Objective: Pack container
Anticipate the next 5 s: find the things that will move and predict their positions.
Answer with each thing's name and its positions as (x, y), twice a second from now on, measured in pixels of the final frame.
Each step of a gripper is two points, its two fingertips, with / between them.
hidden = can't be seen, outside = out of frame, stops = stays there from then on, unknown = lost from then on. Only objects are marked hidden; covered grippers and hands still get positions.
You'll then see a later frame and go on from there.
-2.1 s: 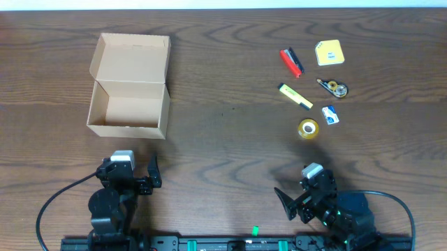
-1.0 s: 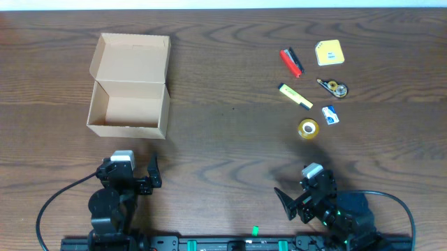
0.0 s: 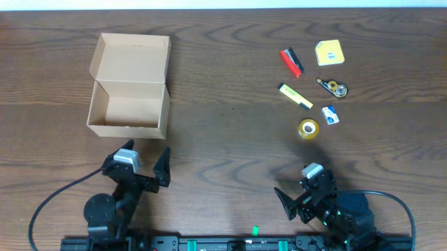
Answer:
open cardboard box: (130, 86) (130, 86) (130, 86) (130, 86) (130, 86) (130, 86) (166, 72) (213, 71) (225, 77) (232, 83) (232, 83)
robot's left gripper: (133, 141)/(167, 148) (130, 122)/(164, 126) (135, 100)/(166, 95) (130, 88)/(162, 86) (144, 105)/(169, 107) (159, 112)/(165, 113) (198, 100)/(199, 100) (248, 100)/(249, 100) (251, 101)/(265, 101) (248, 93)/(267, 94) (188, 64)/(205, 65)

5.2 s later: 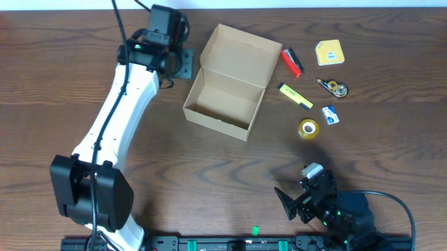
open cardboard box: (232, 83) (232, 83) (232, 83) (232, 83) (229, 78) (225, 72) (225, 72) (228, 73) stops
robot's left gripper: (171, 64)/(189, 67) (178, 95)/(195, 99) (185, 96)/(192, 97) (186, 99)/(191, 100) (188, 101)/(189, 101) (188, 102)/(189, 102) (194, 105)/(196, 105) (188, 105)/(201, 105) (184, 84)/(199, 86) (168, 95)/(191, 111) (169, 105)/(194, 133)

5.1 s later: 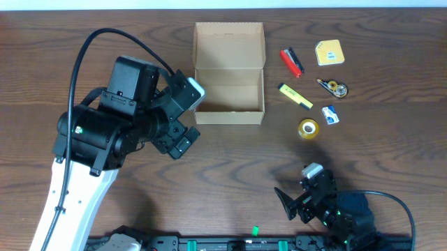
robot's right gripper: (277, 190)/(305, 169) (277, 190)/(305, 169) (265, 193)/(285, 170) (262, 196)/(279, 174) (269, 157)/(296, 141) (307, 89)/(341, 85) (334, 49)/(370, 47) (331, 45)/(363, 41) (326, 42)/(357, 38) (319, 48)/(348, 44) (316, 51)/(344, 47)

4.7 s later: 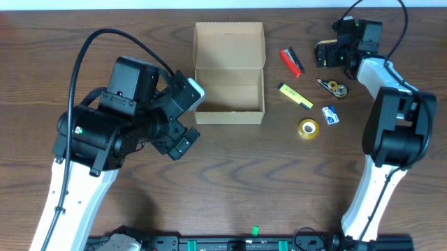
yellow notepad: (330, 52) (330, 52) (330, 52) (330, 51) (331, 50) (332, 38) (297, 25) (236, 52) (220, 79) hidden hidden
robot's right gripper: (317, 51)/(345, 46) (315, 52)/(343, 49) (315, 54)/(343, 52) (318, 54)/(341, 52) (318, 52)/(341, 52) (325, 38)/(349, 38) (283, 30)/(307, 24) (218, 69)/(238, 55) (213, 88)/(236, 78) (207, 92)/(233, 87) (207, 102)/(233, 99)

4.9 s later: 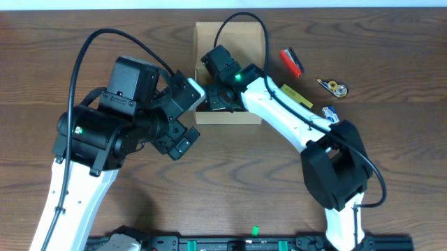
robot's left gripper: (168, 104)/(195, 134) (168, 104)/(195, 134) (168, 104)/(195, 134) (168, 104)/(195, 134) (168, 104)/(195, 134) (168, 104)/(195, 134) (167, 102)/(195, 132) (161, 99)/(190, 129) stops
robot's right gripper: (209, 101)/(235, 98) (202, 103)/(229, 100) (201, 102)/(227, 100) (198, 103)/(229, 101) (201, 105)/(231, 103) (220, 68)/(255, 62) (275, 39)/(311, 26) (288, 46)/(321, 29) (287, 56)/(318, 41) (287, 46)/(319, 34) (287, 47)/(319, 34)

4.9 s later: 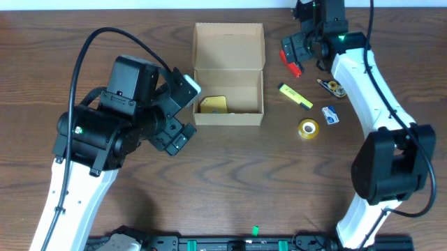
red and black stapler: (292, 62) (292, 62) (292, 62) (292, 62) (293, 62) (294, 62) (297, 49) (291, 43) (251, 66) (234, 73) (225, 80)
robot's right gripper: (287, 45)/(319, 34) (284, 64)/(310, 51) (280, 65)/(305, 51) (280, 64)/(300, 54) (286, 60)/(301, 55) (289, 59)/(296, 57) (291, 53)/(298, 51) (277, 41)/(285, 36) (240, 70)/(243, 62) (227, 76)/(229, 67) (219, 86)/(219, 78)

